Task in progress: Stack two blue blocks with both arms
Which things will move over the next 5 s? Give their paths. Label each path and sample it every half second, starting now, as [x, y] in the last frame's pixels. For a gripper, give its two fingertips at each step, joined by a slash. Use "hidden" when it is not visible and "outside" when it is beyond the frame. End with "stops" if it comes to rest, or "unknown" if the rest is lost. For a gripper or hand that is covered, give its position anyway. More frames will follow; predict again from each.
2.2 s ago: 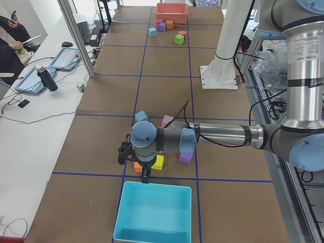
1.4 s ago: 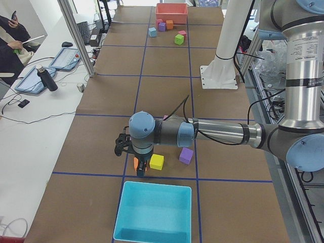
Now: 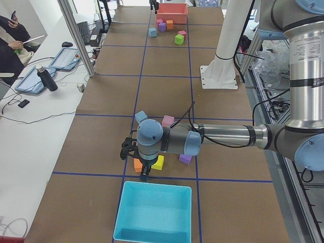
light blue block: [152, 32] [152, 32] [152, 32] [152, 32] [152, 32] [151, 32] [151, 39] [152, 51] [155, 61] [160, 70] [161, 73]
robot's right gripper: [156, 17]/[152, 14] [155, 27]/[152, 23] [155, 32]/[152, 28] [154, 34]/[151, 30] [155, 35]/[152, 31] [154, 37]/[151, 34] [150, 37]/[148, 34] [150, 53]/[150, 49] [157, 70]/[157, 66] [161, 77]/[162, 73] [161, 78]/[162, 73]

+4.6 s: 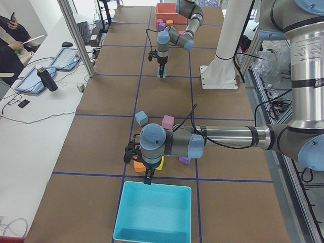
robot's left gripper: [149, 180]/[154, 161] [149, 180]/[153, 161] [149, 180]/[153, 161] [149, 180]/[153, 161] [149, 179]/[153, 161] [137, 168]/[145, 151] [129, 154]/[138, 139] [126, 133]/[137, 122] [122, 121]/[133, 111] [122, 114]/[134, 106] [127, 113]/[138, 105]
robot's right gripper: [161, 78]/[162, 73] [161, 78]/[162, 73] [161, 78]/[161, 73] [160, 77]/[160, 70] [155, 61]/[155, 55] [150, 42]/[149, 36] [148, 25]/[146, 20] [153, 10]/[150, 5] [157, 2]/outside [164, 2]/outside [166, 3]/outside

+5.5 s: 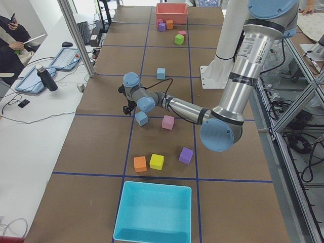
light blue block: [141, 118] [141, 118] [141, 118] [141, 118] [141, 115] [141, 109] [144, 99] [153, 80] [160, 69] [162, 66] [162, 67]
robot's left gripper: [131, 115]/[142, 108] [134, 118]/[145, 111] [136, 120]/[147, 113] [139, 122]/[149, 116] [139, 123]/[149, 117] [140, 117]/[146, 113] [147, 100]/[151, 95] [155, 83]/[157, 78] [162, 74]/[163, 69] stops

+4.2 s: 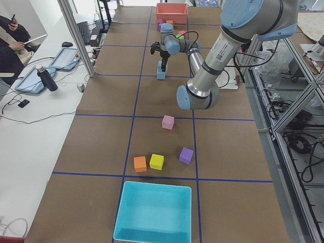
robot's left gripper: [164, 71]/[165, 67] [163, 70]/[164, 66] [163, 72]/[164, 68] [162, 71]/[163, 67] [162, 71]/[163, 67] [161, 72]/[163, 67] [159, 68]/[161, 61] [156, 65]/[159, 57] [150, 80]/[156, 72] [139, 110]/[146, 99] [135, 157]/[144, 142]

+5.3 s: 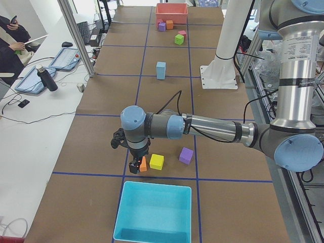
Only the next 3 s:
robot's left gripper: [137, 171]/[146, 154] [138, 172]/[146, 155] [145, 179]/[152, 162] [150, 184]/[156, 166] stops

